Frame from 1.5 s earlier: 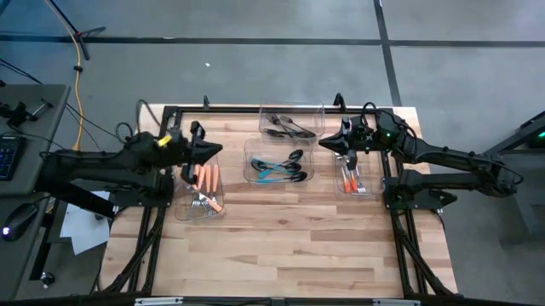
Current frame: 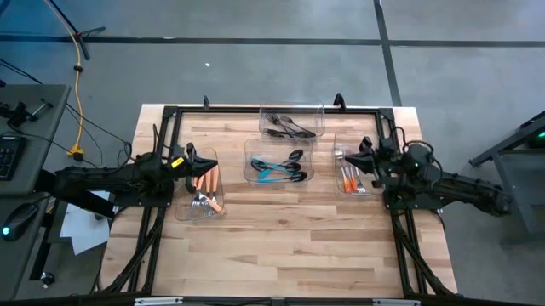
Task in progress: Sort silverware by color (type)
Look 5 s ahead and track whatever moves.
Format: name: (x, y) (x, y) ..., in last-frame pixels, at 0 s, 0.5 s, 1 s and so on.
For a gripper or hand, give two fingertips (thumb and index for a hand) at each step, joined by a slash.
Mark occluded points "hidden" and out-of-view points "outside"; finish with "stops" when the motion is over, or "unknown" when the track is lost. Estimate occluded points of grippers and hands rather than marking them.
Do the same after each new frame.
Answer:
human hand: outside outside outside outside outside outside (0, 235)/(5, 223) (1, 218)/(18, 203) (1, 219)/(17, 206) outside outside
robot's left gripper: (218, 163)/(218, 163) (218, 163)/(218, 164) (217, 163)/(217, 163) (215, 169)/(215, 169) (216, 175)/(216, 175) stops

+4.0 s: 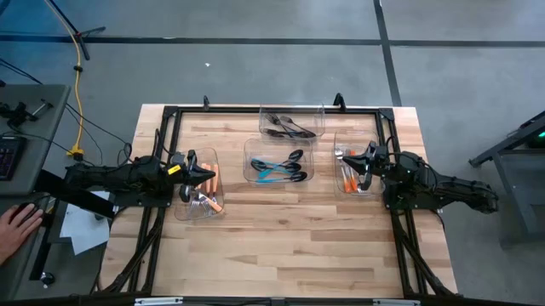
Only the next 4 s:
human hand: (1, 219)/(17, 206) outside outside outside outside outside outside outside (0, 228)/(6, 214)

